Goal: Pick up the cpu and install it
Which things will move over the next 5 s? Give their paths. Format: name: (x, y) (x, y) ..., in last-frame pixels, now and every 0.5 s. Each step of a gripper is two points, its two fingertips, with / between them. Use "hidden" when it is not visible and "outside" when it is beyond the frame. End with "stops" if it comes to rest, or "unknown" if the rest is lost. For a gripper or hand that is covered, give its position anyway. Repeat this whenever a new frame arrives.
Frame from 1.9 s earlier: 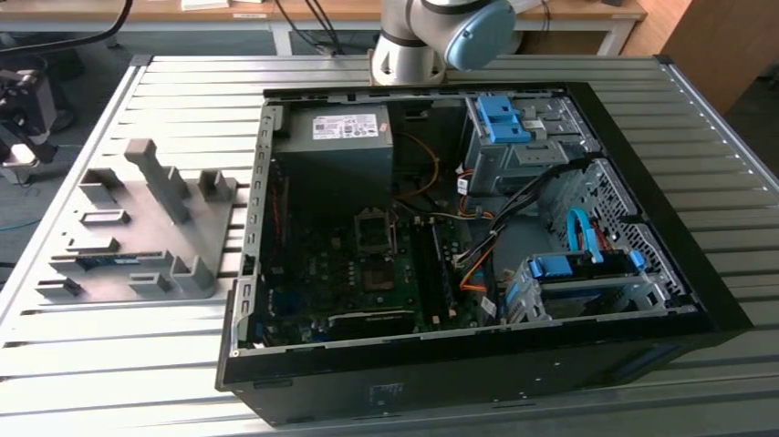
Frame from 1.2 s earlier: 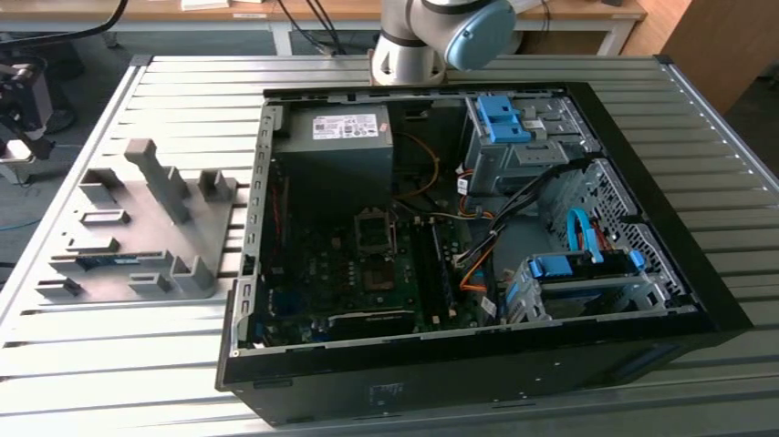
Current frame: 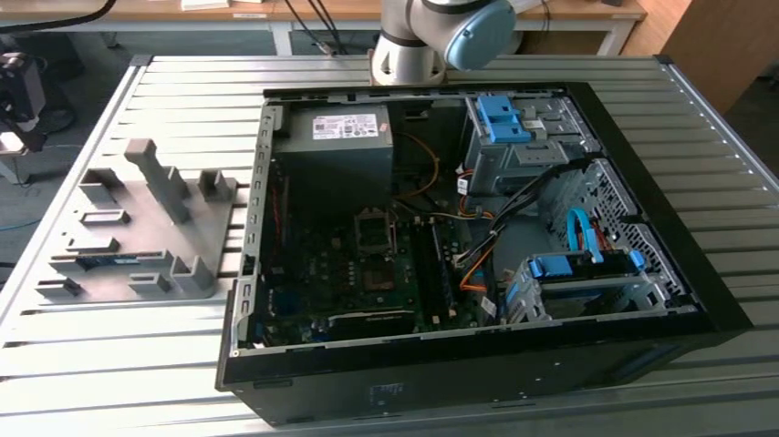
square silver CPU chip: (7, 143) (5, 140) (3, 137) (1, 134) (0, 130) (0, 126) hidden hidden hidden hidden hidden
gripper: (43, 154)/(6, 156) (41, 152)/(3, 153) (38, 149)/(0, 151) (35, 145)/outside (31, 142)/outside (28, 137)/outside (24, 134)/outside (21, 130)/outside (16, 125)/outside stops

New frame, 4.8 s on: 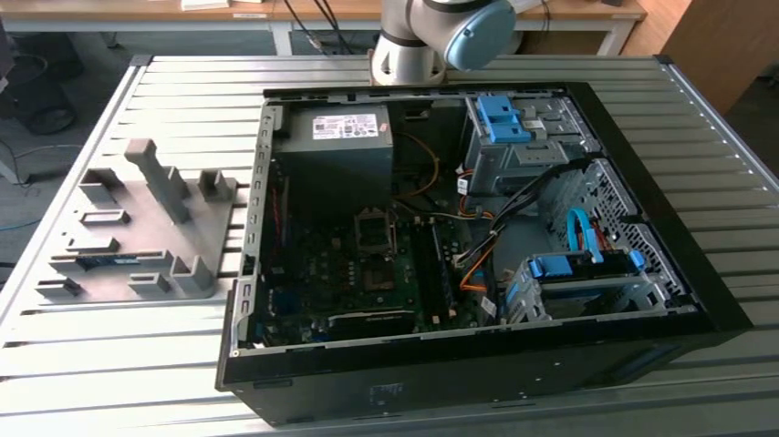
square silver CPU chip: hidden hidden hidden hidden hidden (28, 109) (43, 109) (55, 109) (67, 108) (78, 108) (90, 108)
gripper: (14, 123)/outside (14, 123)/outside (21, 123)/outside (36, 122)/outside (50, 121)/(9, 123) (64, 121)/(24, 122) (76, 120)/(36, 122) (89, 120)/(50, 121) (100, 119)/(60, 121) (110, 119)/(71, 120) (121, 118)/(82, 120)

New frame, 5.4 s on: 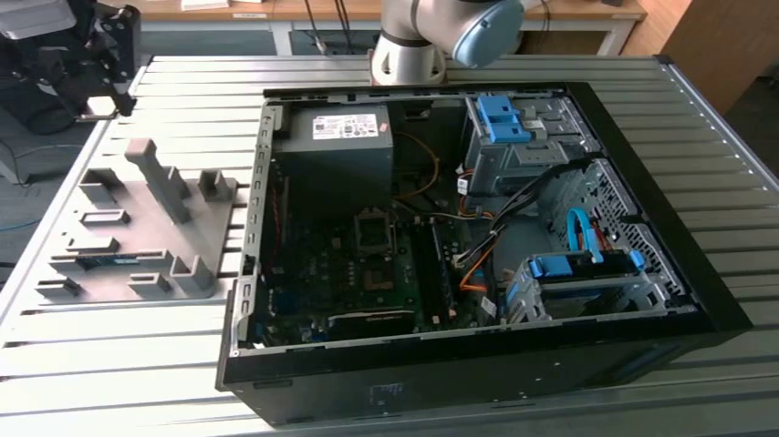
square silver CPU chip: (99, 108) (110, 107) (121, 107) (132, 107) (141, 107) (151, 107) (161, 106) (171, 106) (183, 106) (192, 106) (202, 106)
gripper: (130, 118)/(91, 120) (140, 118)/(101, 119) (150, 117)/(112, 119) (160, 117)/(121, 118) (169, 116)/(131, 118) (179, 116)/(140, 118) (188, 116)/(150, 117) (199, 115)/(161, 117) (209, 115)/(171, 116) (219, 114)/(181, 116) (228, 114)/(191, 115)

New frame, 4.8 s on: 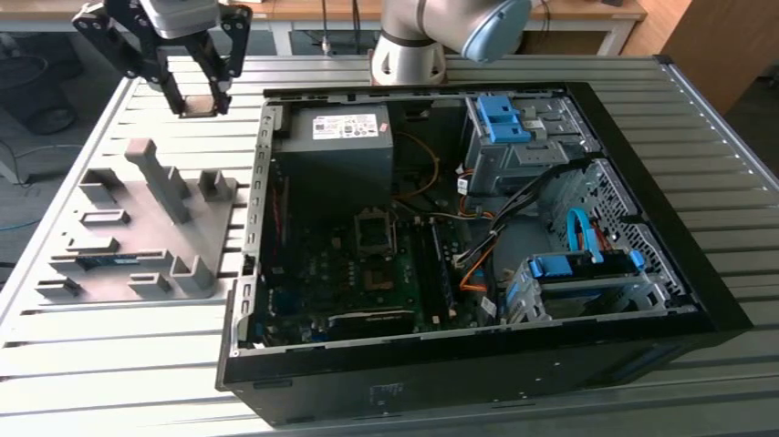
square silver CPU chip: (198, 106) (208, 106) (218, 106) (228, 106) (237, 105) (246, 104) (256, 104) (265, 104) (274, 104) (283, 103) (294, 103)
gripper: (225, 114)/(187, 116) (234, 114)/(196, 115) (243, 113)/(205, 115) (253, 113)/(215, 114) (262, 113)/(225, 114) (271, 112)/(234, 114) (280, 112)/(243, 113) (289, 112)/(252, 113) (297, 111)/(261, 113) (307, 111)/(271, 112) (317, 111)/(281, 112)

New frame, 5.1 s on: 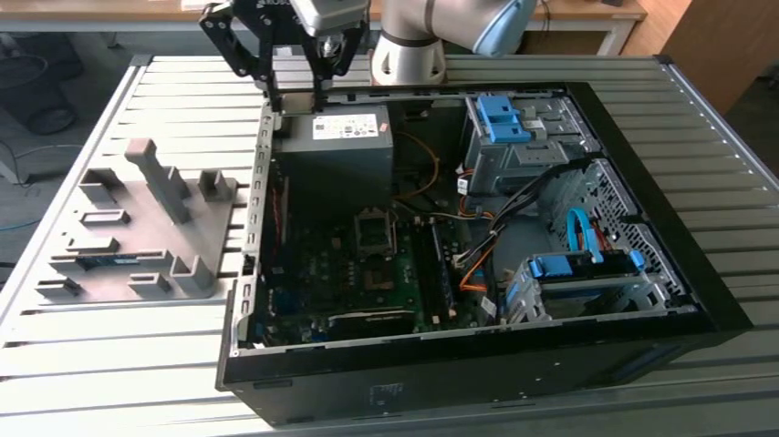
square silver CPU chip: (297, 103) (307, 103) (316, 103) (325, 102) (335, 102) (346, 102) (356, 102) (367, 102) (375, 102) stops
gripper: (319, 110)/(283, 112) (329, 110)/(292, 111) (338, 110)/(302, 111) (347, 109)/(311, 111) (356, 109)/(320, 110) (366, 109)/(331, 110) (377, 108)/(341, 109) (387, 108)/(352, 109) (395, 108)/(360, 109) stops

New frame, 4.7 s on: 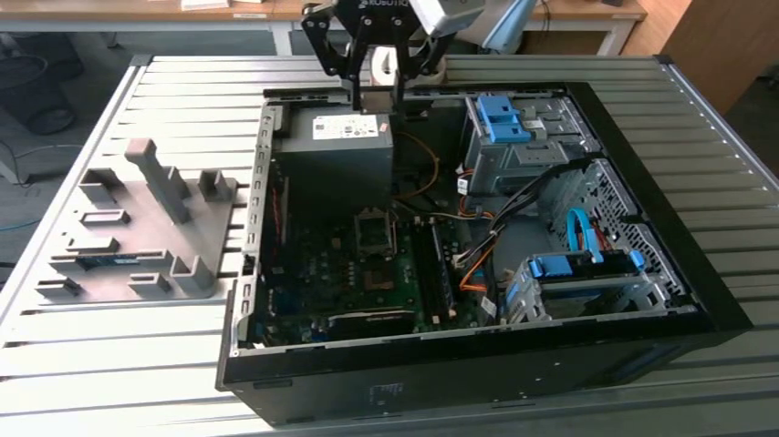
square silver CPU chip: (377, 102) (378, 105) (379, 109) (380, 112) (381, 115) (382, 119) (382, 122) (382, 125) (382, 127) stops
gripper: (396, 108)/(361, 109) (397, 110)/(362, 111) (399, 113)/(364, 114) (400, 118)/(365, 119) (401, 122)/(366, 123) (401, 125)/(366, 126) (402, 128)/(366, 129) (402, 130)/(367, 131) stops

